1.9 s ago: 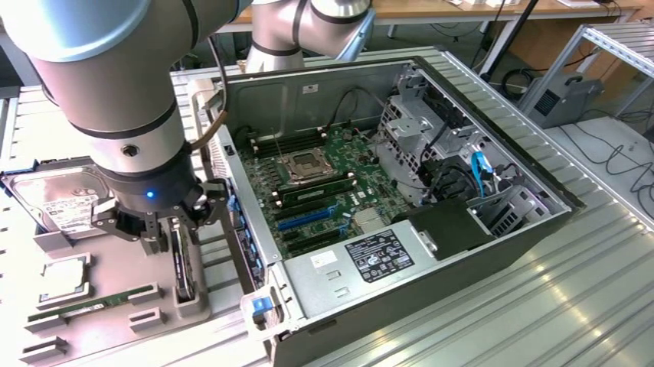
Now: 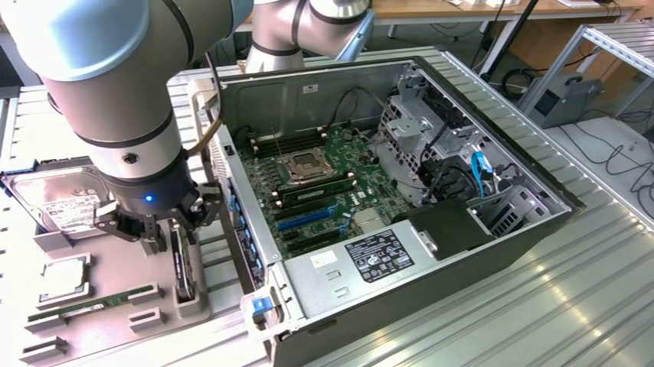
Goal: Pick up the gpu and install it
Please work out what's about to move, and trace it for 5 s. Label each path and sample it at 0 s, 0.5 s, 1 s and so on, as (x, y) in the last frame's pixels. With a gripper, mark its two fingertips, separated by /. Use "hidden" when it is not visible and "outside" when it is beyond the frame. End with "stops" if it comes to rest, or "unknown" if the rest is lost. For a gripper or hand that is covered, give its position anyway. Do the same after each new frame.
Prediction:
black two-finger gripper: (153, 255)/(195, 246) (159, 253)/(192, 246) (165, 252)/(189, 246) (169, 251)/(187, 247) (169, 251)/(187, 247) (169, 251)/(187, 247) (169, 251)/(187, 247) (168, 250)/(187, 246) (167, 248)/(186, 244) (167, 246)/(185, 242) (166, 243)/(184, 239)

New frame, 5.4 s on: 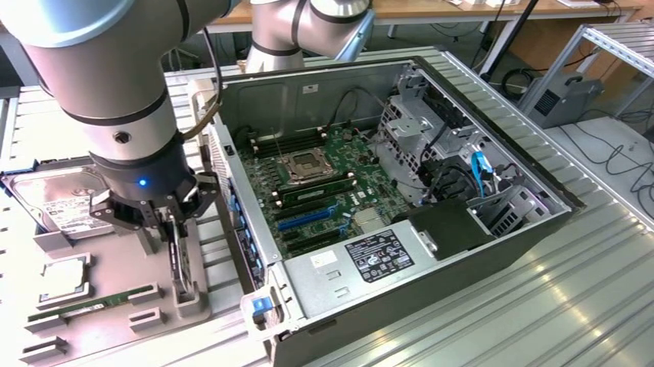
graphics card: (179, 247) (178, 244) (177, 242) (176, 240) (175, 237) (174, 234) (173, 232) (172, 230) (171, 226) stops
black two-finger gripper: (165, 241)/(184, 236) (163, 238)/(183, 234) (162, 236)/(183, 232) (161, 233)/(182, 229) (160, 230)/(181, 226) (159, 227)/(180, 223) (158, 225)/(179, 221) (157, 222)/(178, 218) (156, 219)/(177, 215) stops

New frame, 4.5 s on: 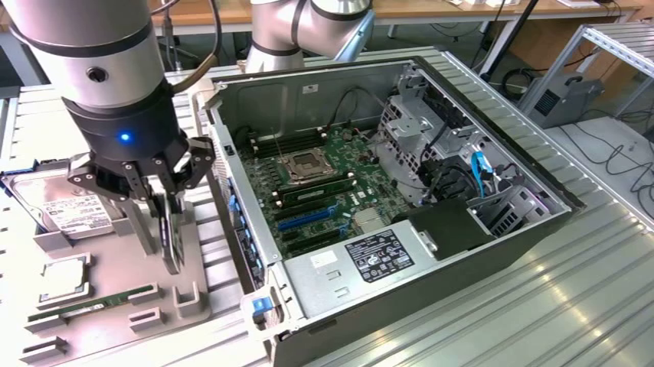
graphics card: (171, 223) (169, 222) (169, 219) (168, 215) (166, 210) (165, 206) (164, 203) (163, 199) (161, 193) (159, 188) (158, 183)
black two-finger gripper: (154, 216)/(177, 212) (154, 215)/(176, 210) (153, 212)/(175, 208) (151, 207)/(174, 203) (150, 203)/(172, 199) (149, 199)/(171, 195) (147, 195)/(170, 191) (146, 192)/(169, 188) (144, 187)/(167, 182) (142, 181)/(165, 177) (140, 177)/(163, 173)

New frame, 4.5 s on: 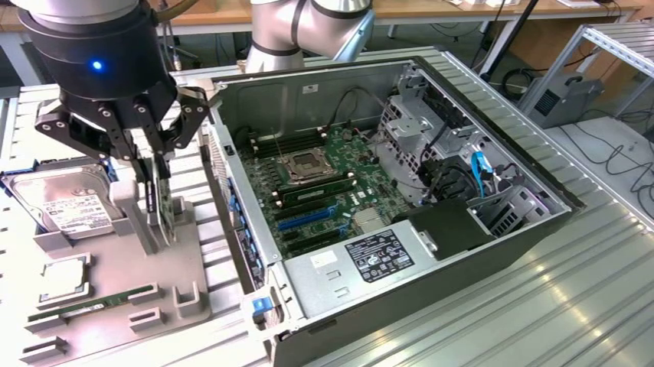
graphics card: (159, 188) (158, 183) (157, 178) (156, 173) (154, 167) (153, 162) (152, 158) (151, 154) (166, 151) (181, 148) (198, 145)
black two-finger gripper: (142, 181)/(165, 177) (140, 177)/(163, 173) (139, 172)/(162, 168) (137, 167)/(160, 163) (134, 161)/(159, 157) (132, 156)/(157, 152) (131, 152)/(156, 148) (130, 149)/(154, 145) (148, 146)/(171, 142) (166, 143)/(189, 139) (184, 140)/(207, 136)

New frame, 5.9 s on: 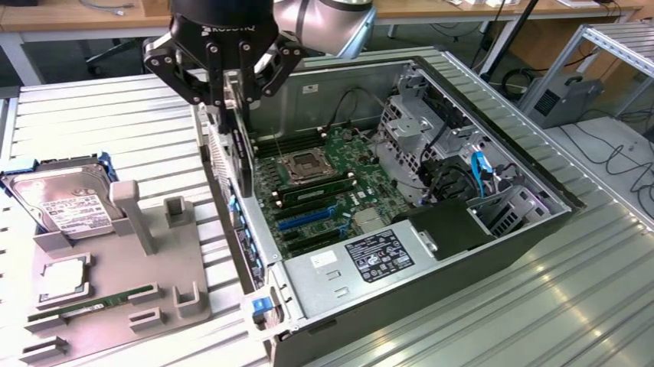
graphics card: (238, 139) (243, 138) (248, 137) (252, 137) (258, 135) (263, 135) (266, 134) (271, 133) (276, 133) (281, 132) (285, 131)
black two-finger gripper: (225, 133)/(246, 129) (229, 132)/(250, 129) (234, 131)/(255, 128) (238, 131)/(259, 128) (242, 130)/(264, 126) (248, 129)/(269, 125) (253, 128)/(273, 125) (257, 127)/(278, 124) (262, 126)/(282, 123) (267, 126)/(287, 123) (271, 125)/(292, 122)

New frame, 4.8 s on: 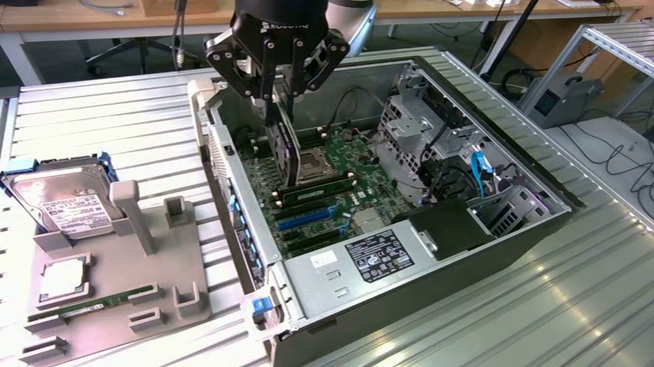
graphics card: (284, 131) (287, 131) (289, 131) (294, 129) (299, 128) (303, 128) (307, 127) (312, 126) (316, 126) (319, 125) (322, 124)
black two-finger gripper: (271, 125)/(290, 122) (273, 124)/(293, 121) (276, 124)/(296, 121) (281, 123)/(301, 120) (286, 122)/(305, 119) (289, 122)/(309, 119) (293, 122)/(313, 119) (297, 121)/(317, 118) (302, 121)/(321, 117) (305, 120)/(324, 117) (308, 119)/(327, 116)

